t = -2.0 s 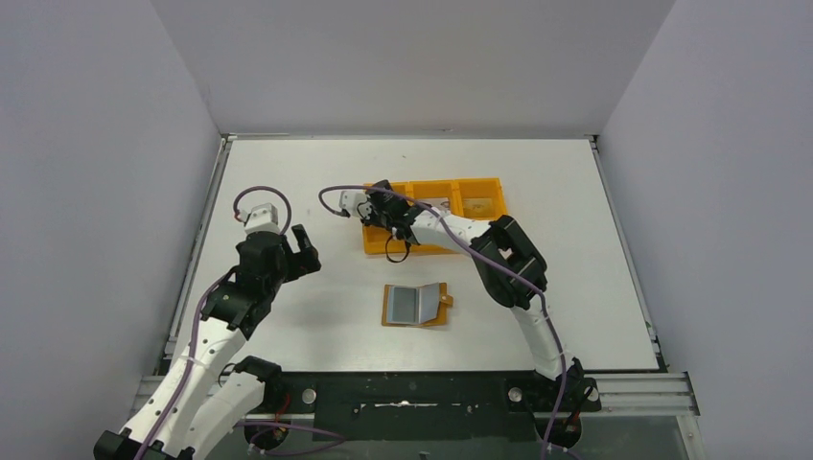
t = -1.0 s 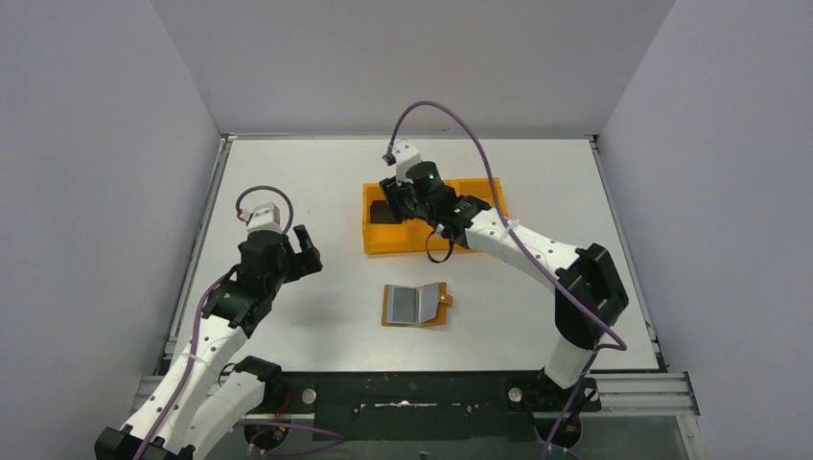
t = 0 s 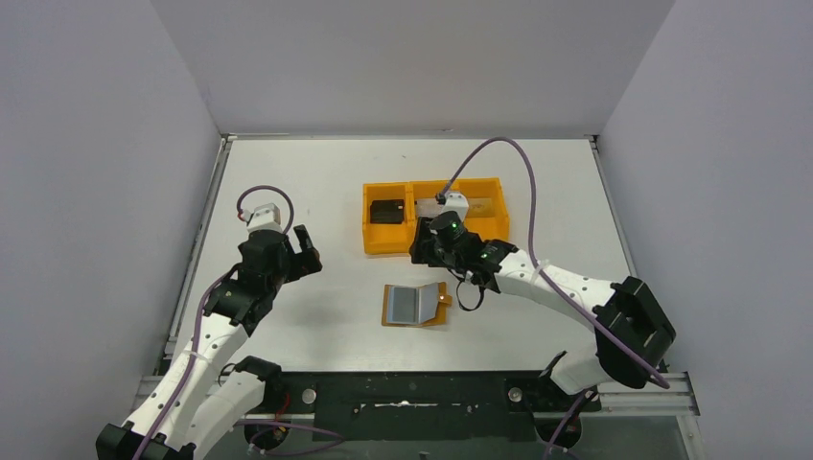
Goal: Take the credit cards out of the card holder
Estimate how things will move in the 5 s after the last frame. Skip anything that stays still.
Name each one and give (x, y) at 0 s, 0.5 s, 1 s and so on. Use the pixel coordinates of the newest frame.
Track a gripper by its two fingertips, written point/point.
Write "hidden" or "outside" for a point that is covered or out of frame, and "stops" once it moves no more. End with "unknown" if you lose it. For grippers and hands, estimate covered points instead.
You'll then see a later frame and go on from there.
robot's left gripper: (283, 261)/(316, 252) (282, 261)/(315, 252) (282, 262)/(315, 253) (286, 263)/(319, 254) (328, 263)/(353, 258) (370, 291)/(386, 286) (380, 298)/(394, 293) (389, 300)/(397, 298) (399, 302)/(404, 300) (419, 300)/(424, 299) (392, 283)/(400, 282)
robot's right gripper: (411, 250)/(427, 251) (393, 296)/(408, 295) (396, 303)/(402, 303) (396, 302)/(396, 302) (393, 301)/(393, 301) (394, 303)/(394, 303) (396, 303)/(396, 303) (398, 302)/(398, 302) (409, 298)/(414, 299) (432, 280)/(440, 282) (426, 289)/(430, 290)

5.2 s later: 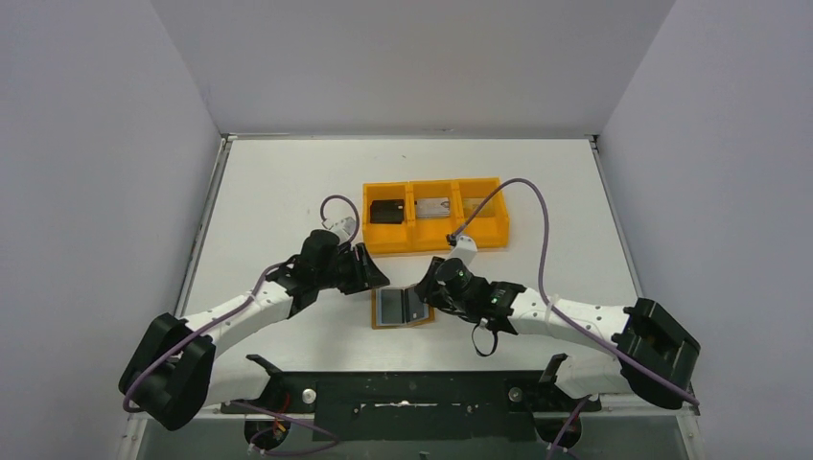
robot's left gripper: (380, 283)/(389, 281) (388, 293)/(398, 291) (398, 294)/(409, 292) (397, 294)/(410, 291) (397, 294)/(406, 292) (397, 302)/(399, 301) stops
robot's right gripper: (416, 289)/(420, 289) (429, 305)/(432, 305) (424, 301)/(427, 302) (420, 301)/(423, 302) (417, 300)/(420, 301) (416, 301)/(417, 301) (415, 300)/(416, 301) (418, 304)/(420, 305) (412, 304)/(412, 304) stops

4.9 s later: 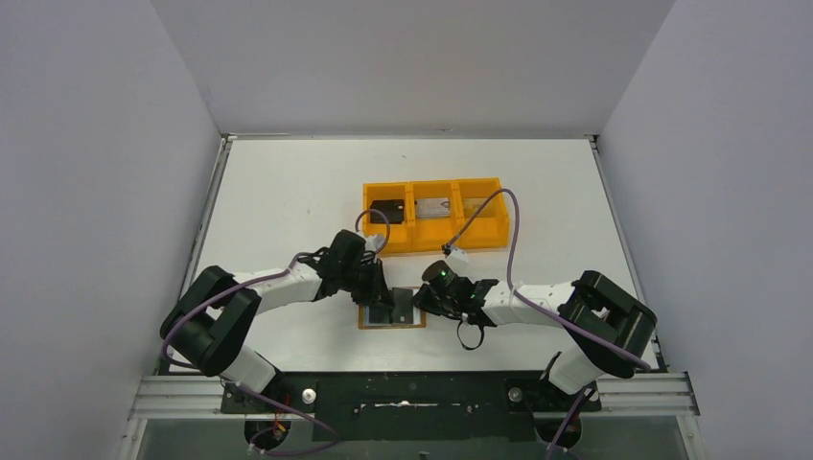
robot's right gripper: (414, 302)/(414, 302) (414, 302)/(414, 302) (414, 302)/(414, 302) (414, 302)/(414, 302) (412, 301)/(413, 302) (401, 292)/(406, 293) (394, 293)/(406, 294) (389, 292)/(404, 293) (395, 295)/(404, 295) stops

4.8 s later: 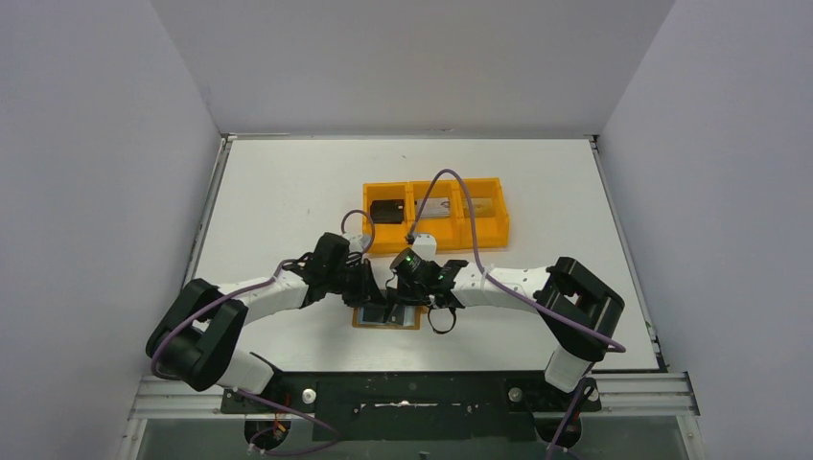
black credit card: (391, 305) (385, 301) (376, 283) (375, 273) (380, 269) (380, 267) (385, 253) (391, 225) hidden hidden hidden
robot's left gripper: (387, 304)/(387, 304) (378, 300)/(378, 300) (368, 281)/(368, 281) (366, 271)/(366, 271) (371, 268)/(371, 268) (369, 268)/(369, 267) (348, 264)/(363, 258) (291, 253)/(320, 245) (281, 258)/(312, 250) stops
robot's right gripper: (399, 297)/(406, 297) (399, 296)/(409, 296) (395, 281)/(409, 282) (386, 274)/(399, 278) (383, 265)/(388, 267) (385, 265)/(385, 265) (391, 265)/(391, 265) (394, 209)/(394, 209) (387, 207)/(387, 207) stops

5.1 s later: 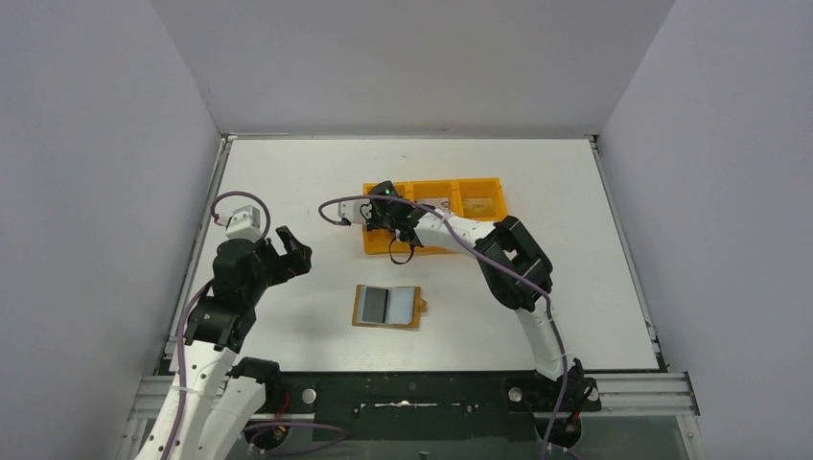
robot's left gripper: (276, 257)/(308, 248) (276, 257)/(308, 248) (277, 258)/(309, 249) (278, 258)/(310, 249) (280, 258)/(312, 250) (282, 259)/(314, 251) (324, 272)/(346, 268) (355, 300)/(369, 299) (362, 302)/(371, 301) (364, 301)/(371, 300) (369, 305)/(376, 304)
robot's right gripper: (386, 206)/(386, 206) (388, 207)/(388, 203) (387, 211)/(389, 199) (383, 202)/(390, 186) (385, 207)/(400, 201) (365, 293)/(378, 292) (378, 309)/(387, 310) (379, 306)/(386, 308) (383, 303)/(391, 305) (383, 293)/(391, 294) (384, 300)/(390, 301)

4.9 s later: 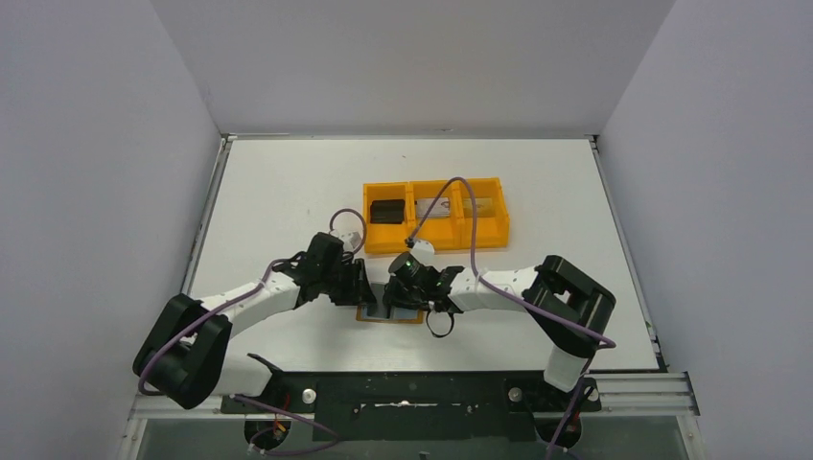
dark grey credit card: (379, 301) (381, 301) (385, 304) (389, 305) (388, 306) (388, 306) (391, 306) (394, 306) stops
robot's left gripper: (368, 302)/(376, 302) (373, 307)/(373, 307) (375, 308)/(375, 308) (374, 307)/(374, 307) (386, 288)/(392, 288) (383, 302)/(385, 301) (379, 299)/(380, 299) stops
robot's right gripper: (384, 300)/(391, 301) (389, 300)/(390, 300) (395, 302)/(395, 302) (400, 303)/(400, 303) (399, 306)/(399, 306) (399, 306)/(399, 306) (401, 304)/(401, 304) (405, 304)/(405, 304) stops

